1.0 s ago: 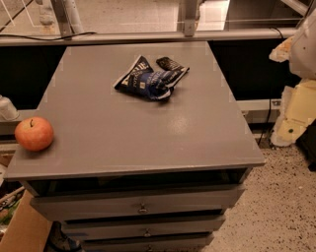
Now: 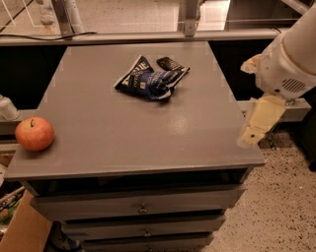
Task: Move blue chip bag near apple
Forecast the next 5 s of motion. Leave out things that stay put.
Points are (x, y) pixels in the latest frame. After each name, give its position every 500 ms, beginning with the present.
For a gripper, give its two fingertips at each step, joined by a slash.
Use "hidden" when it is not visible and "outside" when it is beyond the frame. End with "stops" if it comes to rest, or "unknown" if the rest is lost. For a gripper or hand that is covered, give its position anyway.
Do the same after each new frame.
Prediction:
blue chip bag: (150, 81) (150, 81) (150, 81) (150, 81) (150, 81) (150, 80) (151, 77) (145, 77) (140, 77) (118, 93) (94, 121)
robot gripper: (242, 68)/(242, 144) (218, 69)/(214, 139) (191, 61)/(183, 124) (176, 50)/(163, 107) (163, 48)/(149, 98) (154, 56)/(144, 93) (150, 67)/(145, 84) (144, 66)/(141, 77) (138, 65)/(137, 70) (122, 77)/(121, 84) (100, 102)/(99, 111)

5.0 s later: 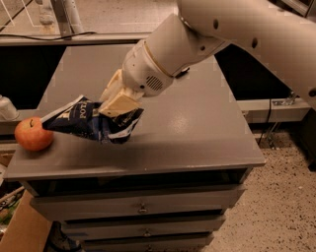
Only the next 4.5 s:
blue chip bag: (94, 121) (80, 139) (72, 148) (73, 145) (73, 142) (72, 142) (72, 143) (71, 147) stops
robot gripper: (100, 102)/(99, 111) (86, 120)/(86, 131) (78, 128)/(78, 140) (79, 128)/(78, 138) (78, 127)/(78, 137) (78, 128)/(78, 139) (78, 131)/(77, 143) (82, 113)/(91, 160) (95, 88)/(109, 168) (131, 72)/(142, 145)

